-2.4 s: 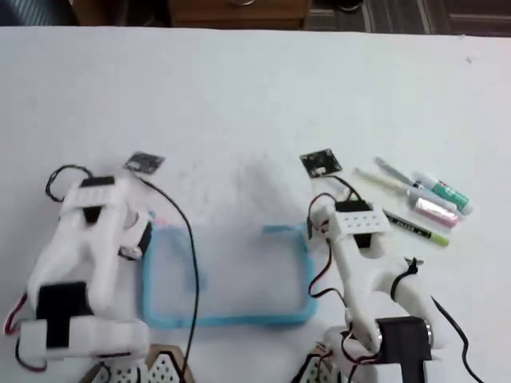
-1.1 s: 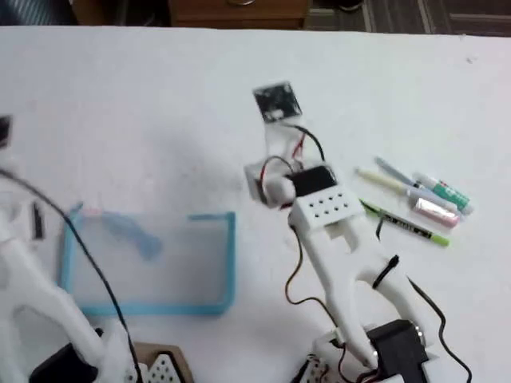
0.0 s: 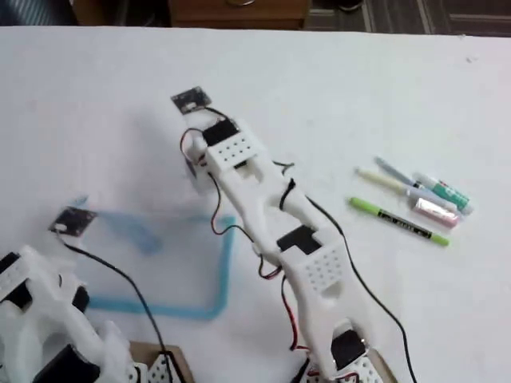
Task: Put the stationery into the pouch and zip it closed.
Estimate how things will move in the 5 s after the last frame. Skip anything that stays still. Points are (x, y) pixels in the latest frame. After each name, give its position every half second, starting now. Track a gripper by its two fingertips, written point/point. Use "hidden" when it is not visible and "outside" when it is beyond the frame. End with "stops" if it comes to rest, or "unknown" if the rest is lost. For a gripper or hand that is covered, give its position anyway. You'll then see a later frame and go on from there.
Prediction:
translucent pouch with blue trim: (150, 265) (149, 251) (148, 252) (148, 252) (164, 258) (181, 263) (200, 268) (201, 266) (205, 269) stops
left gripper: (89, 300)/(73, 305) (83, 249)/(69, 247) (99, 209)/(72, 209) (6, 270)/(0, 278) outside outside outside outside outside outside outside
right gripper: (204, 190)/(221, 180) (204, 228)/(217, 220) (196, 235)/(211, 226) (185, 184)/(200, 171) (176, 189)/(191, 175) (167, 195)/(183, 180) (172, 199)/(188, 182) (177, 181)/(193, 166) (183, 194)/(198, 177) stops

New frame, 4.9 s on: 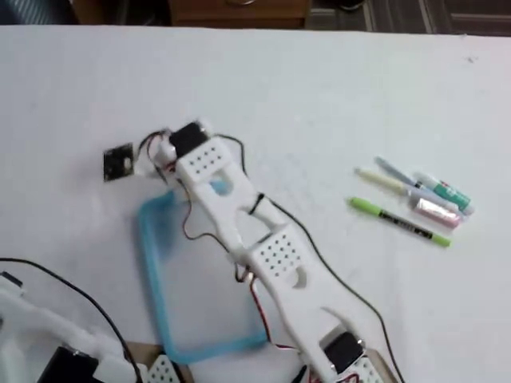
translucent pouch with blue trim: (206, 271) (196, 267) (201, 260) (227, 273) (239, 301) (239, 301) (237, 302) (229, 272) (221, 243) (226, 191) (238, 93)
right gripper: (183, 193)/(195, 179) (178, 196)/(193, 179) (180, 189)/(192, 176) (216, 189)/(227, 183) (250, 212)/(260, 206) (249, 198)/(264, 194) (245, 211)/(255, 207) (239, 174)/(248, 170) (232, 137)/(240, 132) (226, 70)/(234, 65) (224, 30)/(232, 26)

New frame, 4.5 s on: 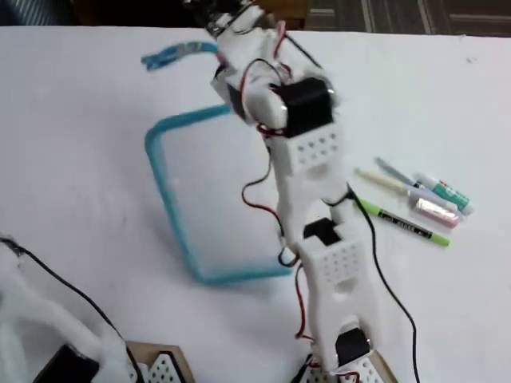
translucent pouch with blue trim: (226, 191) (238, 93) (223, 95) (209, 97) (194, 100) (195, 109) (195, 117) (196, 126) (177, 128) (158, 129) (136, 128)
left gripper: outside outside outside outside (31, 226)/(0, 247) (48, 226)/(7, 244) (66, 227)/(15, 241) (83, 227)/(22, 239) (118, 195)/(73, 199) (141, 168)/(111, 166) (116, 163)/(92, 162)
right gripper: (226, 70)/(234, 65) (224, 30)/(232, 26) (203, 27)/(211, 22) (182, 24)/(191, 19) (161, 21)/(170, 15) (162, 23)/(171, 17) (162, 25)/(171, 19) (162, 27)/(172, 22) (145, 23)/(155, 18) (130, 24)/(140, 21) (127, 49)/(135, 45)

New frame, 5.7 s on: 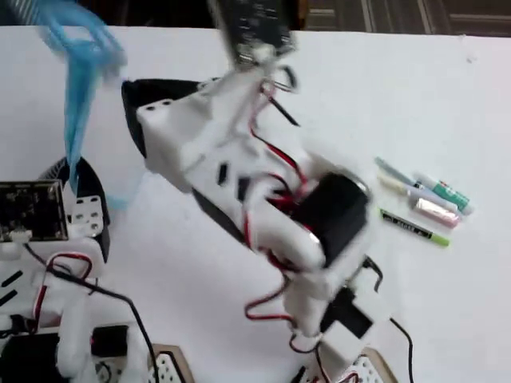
translucent pouch with blue trim: (104, 126) (107, 132) (109, 134) (109, 134) (109, 134) (109, 134) (107, 134) (107, 134) (106, 133) (92, 131) (81, 128)
left gripper: (80, 156)/(67, 156) (79, 156)/(67, 156) (79, 156)/(66, 156) (79, 156)/(66, 156) (79, 156)/(66, 156) (79, 156)/(66, 156) (79, 156)/(66, 156) (77, 155)/(65, 156) (77, 156)/(63, 156) (68, 161)/(55, 161) (66, 163)/(53, 163)
right gripper: (123, 83)/(129, 80) (125, 106)/(131, 101) (138, 120)/(154, 111) (158, 128)/(191, 112) (164, 137)/(204, 116) (148, 147)/(183, 126) (125, 154)/(161, 132) (135, 161)/(169, 136) (134, 146)/(173, 122) (123, 126)/(162, 102) (102, 105)/(148, 80)

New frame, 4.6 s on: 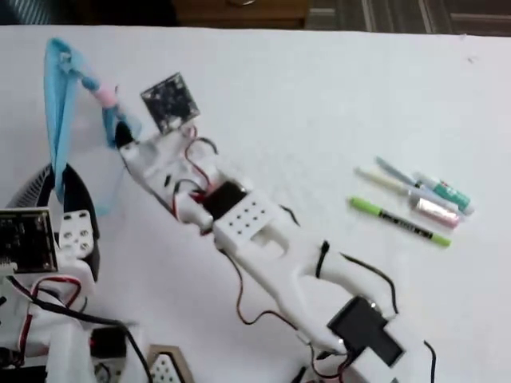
translucent pouch with blue trim: (89, 130) (81, 127) (82, 127) (95, 133) (82, 144) (70, 155) (67, 162) (79, 163) (91, 165) (96, 165) (96, 165)
right gripper: (121, 121)/(159, 98) (102, 99)/(145, 75) (107, 65)/(134, 47) (115, 26)/(152, 5) (88, 58)/(124, 22) (61, 90)/(96, 39) (60, 116)/(96, 60) (99, 133)/(140, 87) (138, 150)/(183, 114) (145, 157)/(189, 128) (131, 157)/(170, 134)

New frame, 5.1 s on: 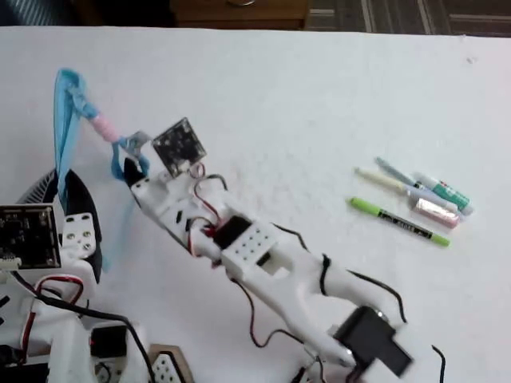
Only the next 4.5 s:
translucent pouch with blue trim: (96, 165) (94, 165) (96, 165) (95, 168) (151, 218) (181, 232) (189, 245) (192, 240) (194, 236) (196, 231)
left gripper: (69, 168)/(57, 168) (69, 168)/(57, 168) (70, 168)/(57, 168) (77, 167)/(59, 168) (98, 183)/(46, 192) (65, 182)/(9, 200) (47, 150)/(0, 174) (45, 167)/(0, 190) (43, 184)/(0, 207) (41, 200)/(0, 223)
right gripper: (128, 157)/(166, 136) (121, 139)/(156, 120) (124, 119)/(132, 114) (142, 80)/(148, 74) (148, 38)/(155, 34) (151, 22)/(159, 17) (160, 18)/(168, 13) (154, 27)/(162, 22) (149, 35)/(156, 30) (143, 44)/(150, 39)

